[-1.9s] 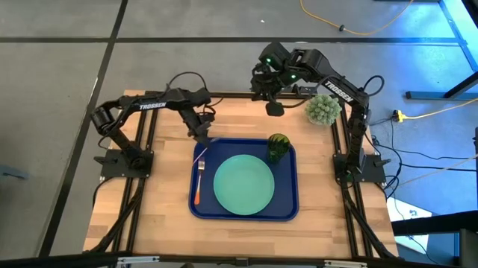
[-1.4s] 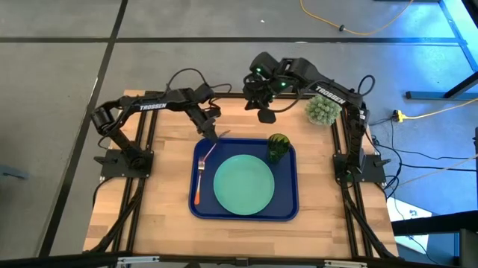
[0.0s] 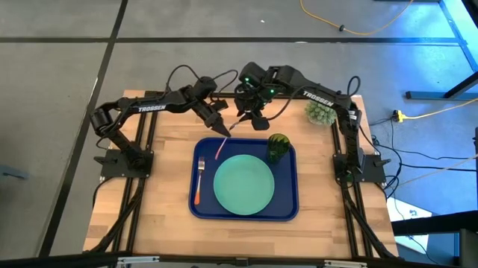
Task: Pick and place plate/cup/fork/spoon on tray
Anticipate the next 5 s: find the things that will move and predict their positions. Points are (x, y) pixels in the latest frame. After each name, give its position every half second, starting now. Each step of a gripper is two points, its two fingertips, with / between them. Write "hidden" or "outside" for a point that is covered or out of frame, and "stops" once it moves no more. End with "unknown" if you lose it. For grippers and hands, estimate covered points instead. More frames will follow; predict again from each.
orange-handled spoon: (228, 137) (228, 136) (229, 136) (229, 136) (229, 136) (229, 137) (229, 138) (232, 144) (218, 149) (212, 156) (210, 162)
robot's left gripper: (231, 136)/(231, 136) (232, 135)/(232, 135) (233, 133)/(233, 133) (233, 133)/(233, 133) (233, 133)/(233, 133) (233, 133)/(233, 133) (234, 130)/(234, 130) (228, 118)/(228, 117) (218, 99)/(218, 99) (213, 96)/(213, 96) (217, 107)/(217, 108)
robot's right gripper: (239, 122)/(238, 117) (240, 122)/(238, 118) (238, 122)/(238, 121) (239, 123)/(237, 119) (238, 124)/(237, 120) (237, 123)/(237, 122) (238, 123)/(238, 123) (240, 126)/(240, 126) (226, 133)/(226, 132) (220, 146)/(220, 145) (217, 149)/(217, 149)

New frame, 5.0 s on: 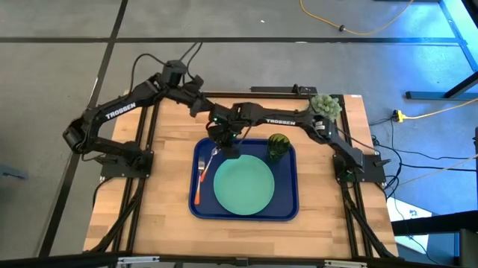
robot's left gripper: (217, 107)/(217, 108) (217, 107)/(218, 108) (217, 107)/(218, 108) (217, 107)/(218, 108) (217, 106)/(218, 107) (217, 106)/(218, 107) (217, 106)/(218, 108) (217, 106)/(218, 107) (217, 106)/(218, 107) (212, 115)/(212, 116) (203, 134)/(203, 134)
robot's right gripper: (217, 149)/(217, 149) (218, 152)/(217, 152) (218, 153)/(218, 153) (219, 156)/(219, 155) (220, 157)/(219, 156) (220, 155)/(219, 154) (222, 155)/(222, 154) (222, 155)/(220, 153) (218, 152)/(216, 149) (225, 147)/(224, 146) (228, 129)/(228, 129)

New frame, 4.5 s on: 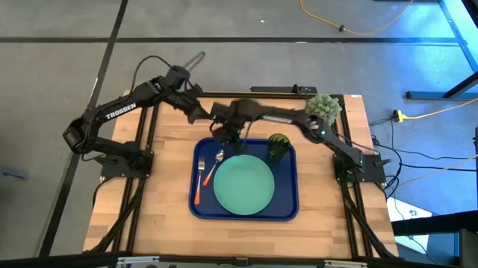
orange-handled spoon: (214, 167) (214, 167) (214, 167) (214, 167) (214, 167) (214, 167) (214, 167) (214, 167) (211, 164) (206, 157) (207, 153)
robot's left gripper: (212, 115)/(212, 116) (203, 134)/(203, 134) (210, 154)/(210, 154) (213, 162)/(213, 163) (221, 147)/(221, 149) (222, 149)/(222, 150) (222, 149)/(221, 151) (222, 151)/(222, 153) stops
robot's right gripper: (225, 147)/(224, 146) (228, 129)/(228, 129) (240, 106)/(240, 106) (241, 104)/(241, 104) (241, 104)/(241, 104) (244, 106)/(244, 106) stops

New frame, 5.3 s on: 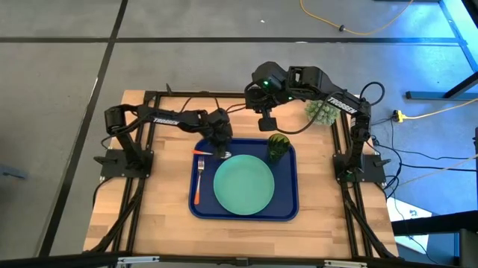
orange-handled spoon: (213, 153) (217, 154) (220, 154) (219, 154) (219, 154) (219, 153) (219, 151) (218, 152) (215, 158) (211, 164) (207, 174)
robot's left gripper: (229, 148)/(229, 150) (216, 149)/(217, 151) (221, 152)/(221, 155) (221, 152)/(221, 155) (221, 151)/(221, 153) (222, 151)/(221, 154) (223, 153)/(222, 156) (222, 150)/(222, 151) (220, 145)/(220, 145) (213, 158)/(213, 158) (210, 174)/(210, 174)

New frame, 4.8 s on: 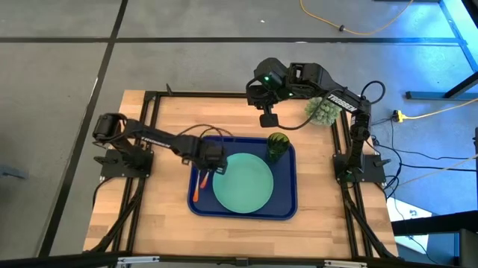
orange-handled spoon: (210, 170) (204, 182) (211, 182) (214, 182) (216, 181) (217, 180) (217, 179) (217, 177) (215, 179) (212, 182) (210, 183)
teal plate: (243, 183) (243, 183) (243, 183) (245, 183) (246, 183) (247, 183) (248, 183) (248, 183) (250, 184) stops
robot's left gripper: (211, 167)/(211, 167) (206, 178)/(206, 178) (210, 178)/(210, 178) (210, 178)/(211, 179) (212, 176)/(214, 177) (215, 178)/(217, 178) (212, 177)/(214, 177) (217, 172)/(219, 172) (221, 173)/(223, 173) (213, 177)/(215, 177) (212, 176)/(212, 176)

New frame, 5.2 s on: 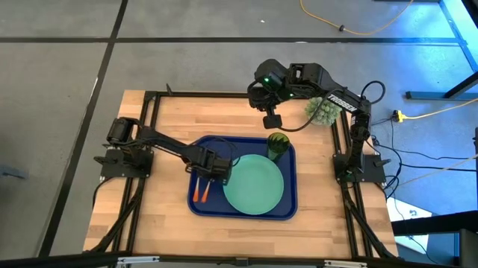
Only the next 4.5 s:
orange-handled spoon: (210, 183) (213, 185) (211, 165) (220, 150) (220, 147) (220, 144) (220, 144) (219, 143) (214, 152) (205, 168)
robot's left gripper: (212, 179)/(212, 179) (217, 181)/(217, 181) (215, 163)/(215, 163) (223, 147)/(223, 147) (225, 145)/(225, 145) (225, 140)/(225, 140) (224, 141)/(224, 141) (224, 141)/(224, 141) (216, 143)/(216, 143) (205, 159)/(205, 159)
robot's right gripper: (252, 106)/(252, 106) (253, 107)/(253, 107) (254, 111)/(254, 110) (247, 122)/(244, 118) (236, 133)/(233, 128) (237, 132)/(234, 128) (236, 132)/(233, 128) (236, 132)/(232, 128) (236, 125)/(233, 121) (234, 124)/(231, 120)

